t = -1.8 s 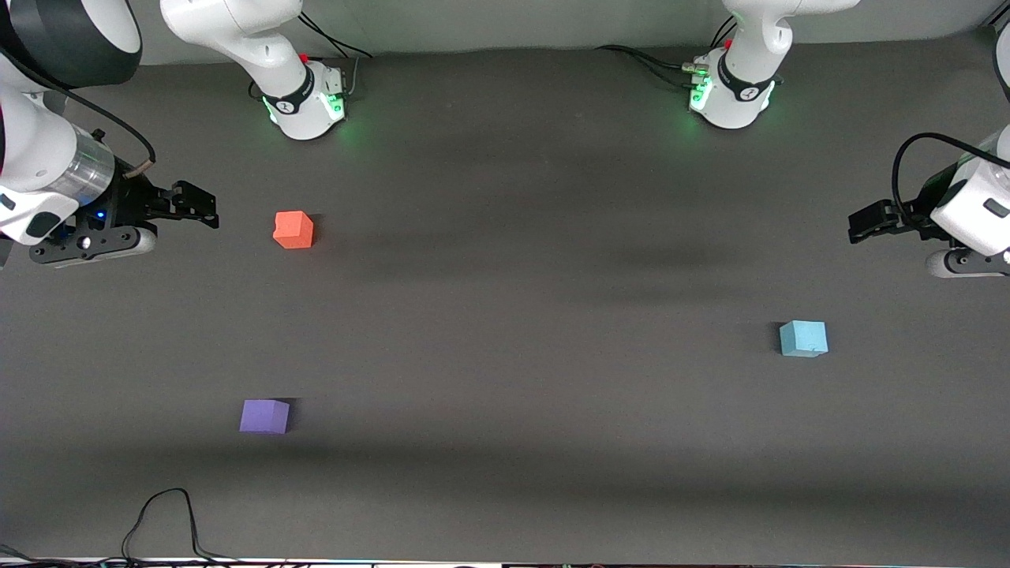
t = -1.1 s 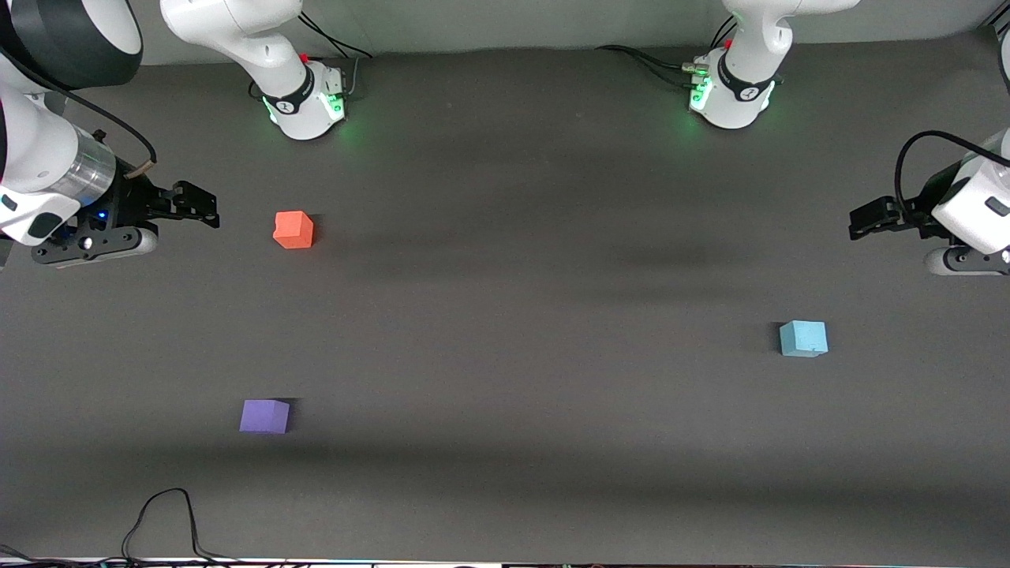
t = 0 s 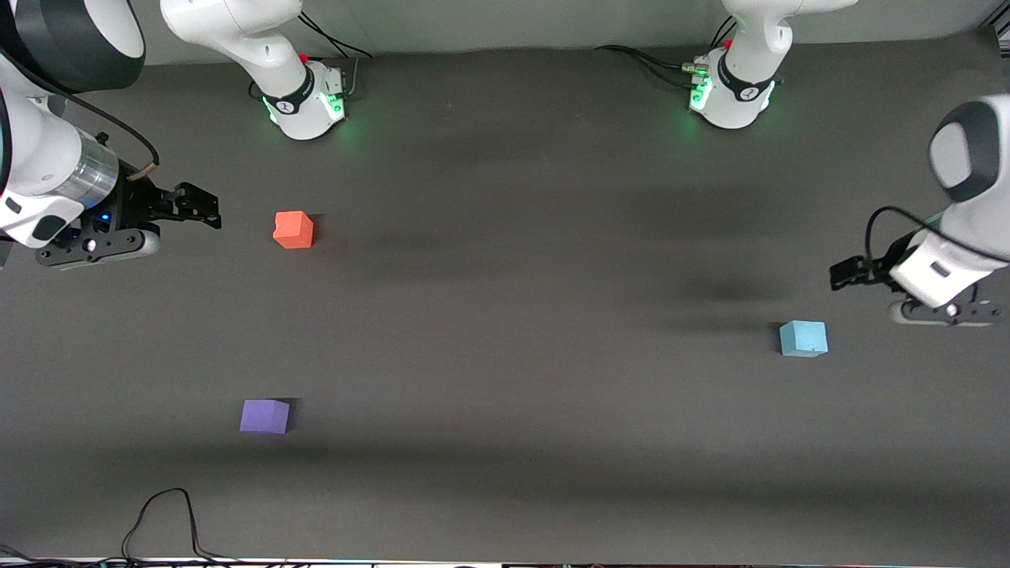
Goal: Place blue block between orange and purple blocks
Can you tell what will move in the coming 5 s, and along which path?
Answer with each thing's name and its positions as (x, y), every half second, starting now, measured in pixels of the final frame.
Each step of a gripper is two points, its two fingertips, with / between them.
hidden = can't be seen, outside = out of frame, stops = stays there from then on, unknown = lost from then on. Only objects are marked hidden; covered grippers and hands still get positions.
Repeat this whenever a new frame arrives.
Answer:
light blue block: (803, 338) (803, 338) (803, 338) (803, 338) (838, 337) (865, 330) (730, 316) (557, 291) (477, 281) stops
robot's left gripper: (835, 285)/(891, 286) (803, 323)/(852, 325) (786, 342)/(831, 345) (783, 338)/(824, 341) (796, 339)/(824, 341) (867, 327)/(903, 328) (727, 314)/(763, 307) (536, 290)/(567, 282) (460, 277)/(487, 273) (457, 280)/(482, 279) (457, 292)/(500, 286)

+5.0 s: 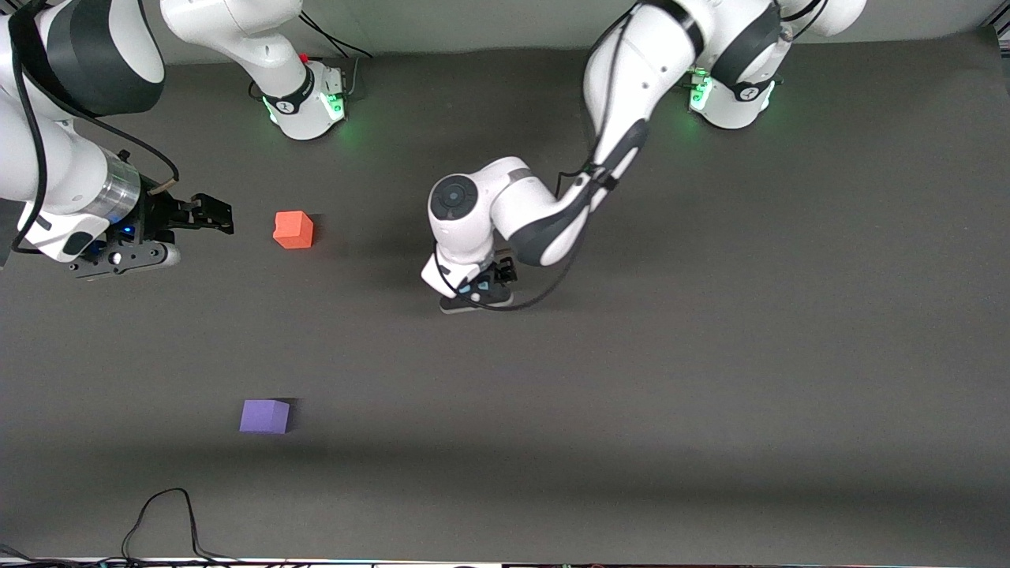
light blue block: (472, 281) (472, 281) (472, 281) (472, 281) (472, 281) (472, 281) (472, 281) (472, 281) (472, 281) (472, 281) (455, 265)
robot's left gripper: (457, 292)/(500, 286) (577, 296)/(631, 284) (782, 273)/(840, 264) (822, 257)/(879, 250) (851, 254)/(910, 248) (853, 249)/(915, 244) (857, 238)/(921, 235) stops
robot's right gripper: (175, 239)/(230, 229) (178, 239)/(233, 228) (248, 225)/(303, 216) (399, 196)/(454, 188) (418, 220)/(471, 213) (431, 262)/(477, 256) (437, 289)/(479, 284) (447, 287)/(488, 283) (454, 289)/(492, 286) (465, 287)/(490, 286) (444, 278)/(472, 277)

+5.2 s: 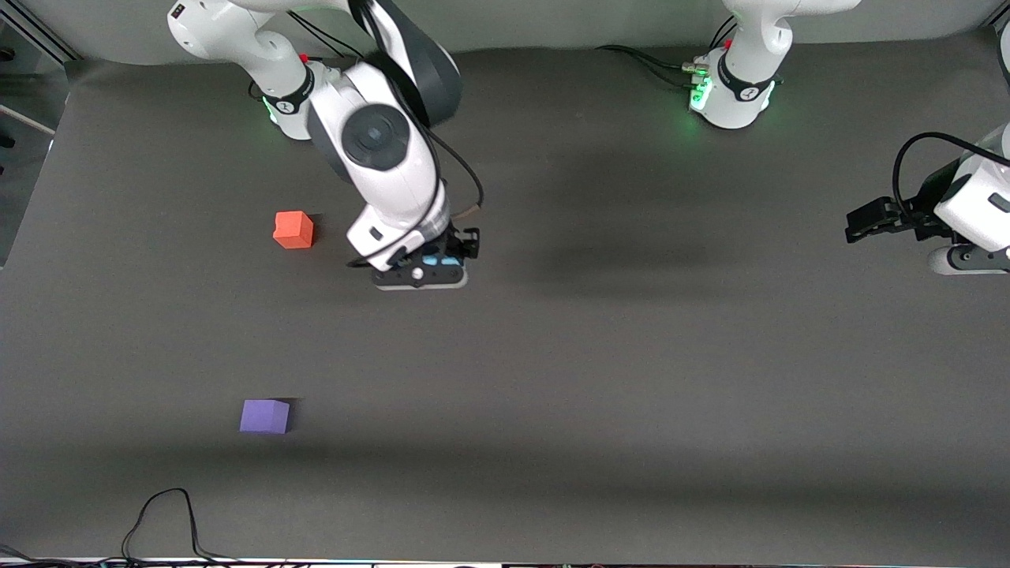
light blue block: (442, 252) (336, 237) (168, 245) (184, 274) (234, 307) (267, 327) (278, 330) stops
robot's right gripper: (428, 263)/(460, 262) (313, 242)/(350, 237) (139, 257)/(174, 249) (154, 276)/(187, 269) (214, 315)/(242, 310) (261, 338)/(286, 332) (264, 339)/(288, 333) (267, 332)/(297, 326) (247, 331)/(284, 323) (222, 310)/(269, 300) (191, 283)/(247, 268)

